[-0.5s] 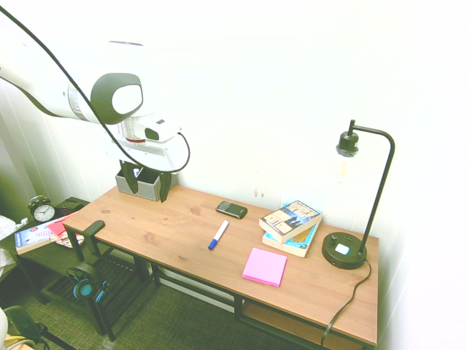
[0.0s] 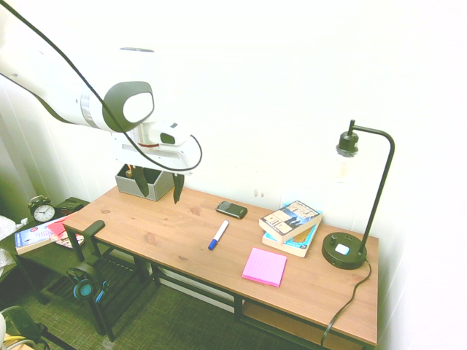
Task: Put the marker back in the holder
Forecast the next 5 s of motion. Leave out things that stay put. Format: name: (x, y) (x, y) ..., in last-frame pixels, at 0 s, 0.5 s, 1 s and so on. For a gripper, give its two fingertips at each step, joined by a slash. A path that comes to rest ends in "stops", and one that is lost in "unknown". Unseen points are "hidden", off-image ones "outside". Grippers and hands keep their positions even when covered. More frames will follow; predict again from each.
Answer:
white marker with blue cap: (218, 235) (218, 235) (218, 235) (218, 235) (218, 235) (218, 235) (183, 202) (145, 166) (129, 154) (132, 163) (136, 171)
gripper: (177, 199)/(150, 193) (199, 230)/(173, 224) (216, 233)/(191, 228) (224, 234)/(203, 230) (220, 235)/(211, 232) (218, 234)/(216, 234) (212, 224)/(210, 223) (151, 178)/(150, 177) (125, 151)/(124, 150) (130, 161)/(130, 160) (135, 172)/(135, 170)

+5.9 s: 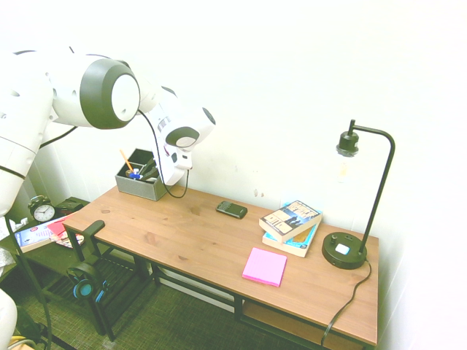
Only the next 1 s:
gripper: (145, 177)/(145, 176) (148, 179)/(146, 173) (176, 182)/(162, 172)

